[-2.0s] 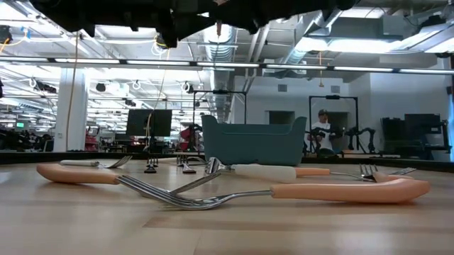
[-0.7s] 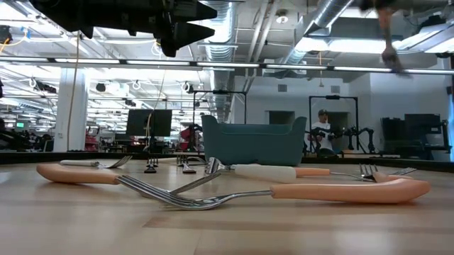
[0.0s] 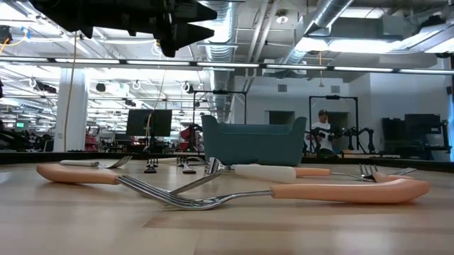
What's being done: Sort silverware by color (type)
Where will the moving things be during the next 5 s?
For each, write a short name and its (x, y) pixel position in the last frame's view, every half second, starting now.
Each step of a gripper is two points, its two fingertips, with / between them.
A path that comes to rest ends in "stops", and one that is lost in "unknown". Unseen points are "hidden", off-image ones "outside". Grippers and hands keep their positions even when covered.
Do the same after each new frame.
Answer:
robot's left gripper: (214, 32)/(216, 17) (213, 36)/(216, 21) (213, 37)/(216, 22) (213, 37)/(216, 23) (213, 37)/(216, 24) (213, 38)/(216, 24) (214, 37)/(216, 23) (205, 66)/(211, 54) (177, 105)/(187, 99) (178, 124)/(193, 119) (187, 153)/(204, 152)
robot's right gripper: outside outside outside outside outside outside outside outside outside outside/(452, 39) outside/(450, 37)

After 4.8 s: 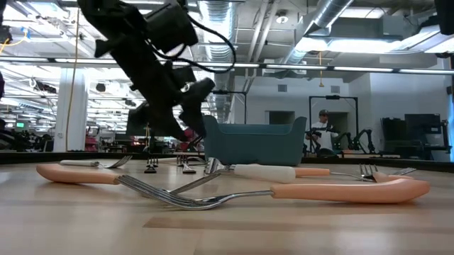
black metal fork: (185, 165) (185, 165) (185, 165) (185, 165) (185, 165) (177, 166) (178, 130) (190, 68) (198, 28) (197, 16) (197, 16)
black metal fork: (151, 166) (151, 166) (151, 166) (151, 166) (151, 166) (143, 166) (138, 166) stops
robot's left gripper: (187, 139)/(204, 136) (183, 153)/(201, 152) (173, 155)/(193, 154) (176, 156)/(193, 155) (181, 168)/(196, 168) (182, 172)/(183, 172) (187, 165)/(187, 165) (210, 93)/(210, 93) (229, 3)/(229, 3) outside outside
robot's right gripper: outside/(450, 38) outside/(447, 37) outside/(439, 34) outside/(437, 30) outside/(438, 29) outside/(438, 27) (451, 7)/(414, 21) outside outside outside outside

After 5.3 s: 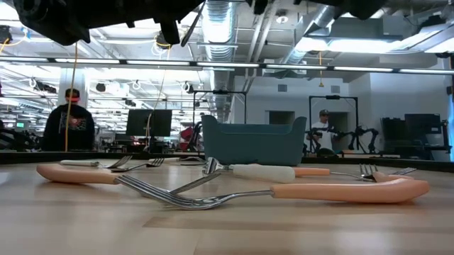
black metal fork: (197, 17) (197, 17) (197, 17) (197, 18) (200, 20) (230, 22) (240, 47) (241, 69) (242, 88) (241, 101) (243, 108)
robot's left gripper: outside outside outside outside (217, 8)/outside (207, 26)/(211, 9) (200, 33)/(204, 17) (183, 16)/outside (171, 9)/outside (171, 11)/outside (170, 14)/outside
robot's right gripper: outside outside outside outside outside (230, 1)/(230, 1) (237, 43)/(237, 43) (237, 51)/(237, 51) (235, 75)/(235, 75) (229, 91)/(229, 91) (233, 106)/(233, 106)

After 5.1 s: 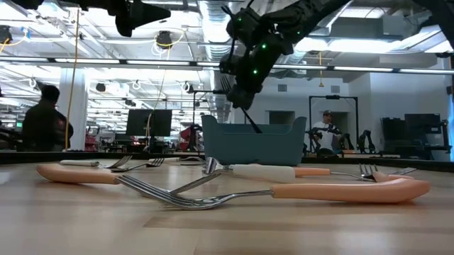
black metal fork: (243, 110) (248, 126) (251, 129) (252, 131) (253, 133) hidden hidden hidden hidden hidden hidden
robot's left gripper: (170, 14)/outside (170, 17)/(172, 1) (170, 19)/(171, 3) (170, 19)/(171, 3) (170, 21)/(171, 5) (169, 23)/(171, 7) (169, 23)/(171, 7) (169, 23)/(171, 7) (169, 25)/(170, 9) (161, 66)/(167, 57) (140, 107)/(135, 104)
robot's right gripper: (235, 106)/(235, 105) (237, 123)/(237, 123) (242, 129)/(242, 129) (242, 132)/(242, 132) (238, 135)/(240, 134) (239, 136)/(240, 134) (241, 143)/(242, 142) (238, 143)/(240, 142) (234, 128)/(237, 126) (246, 62)/(249, 62) (258, 49)/(260, 50)

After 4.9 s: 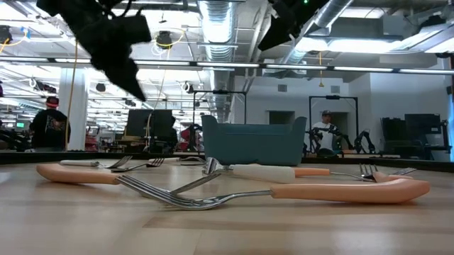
white-handled fork: (95, 164) (95, 164) (95, 164) (95, 164) (95, 164) (96, 163) (99, 159) (116, 135) (151, 61) (161, 17) (167, 16)
robot's left gripper: (144, 100)/(140, 95) (116, 135)/(107, 138) (120, 142)/(115, 144) (127, 154)/(119, 159) (130, 151)/(124, 159) (126, 162)/(123, 171) (123, 165)/(123, 165) (156, 126)/(156, 126) (173, 21)/(173, 21) outside outside
robot's right gripper: (258, 48)/(260, 49) (259, 52)/(260, 53) (259, 53)/(260, 53) (260, 54)/(262, 55) (260, 54)/(262, 55) (262, 56)/(263, 56) (262, 56)/(263, 56) (256, 48)/(257, 50) (231, 36)/(230, 40) (189, 14)/(189, 19) outside/(172, 5)

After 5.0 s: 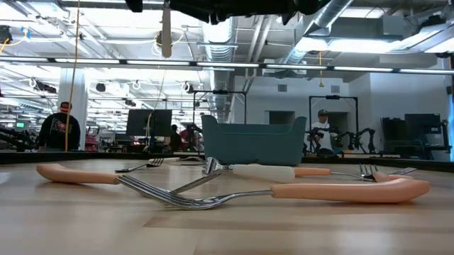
white-handled fork: (167, 16) (174, 11) (177, 10) (182, 9) (186, 7) hidden hidden hidden hidden hidden hidden
robot's left gripper: outside outside outside outside outside (153, 1)/outside outside outside stops
robot's right gripper: outside/(172, 5) outside (171, 2)/(172, 3) (172, 5)/(172, 6) outside outside outside outside outside outside outside

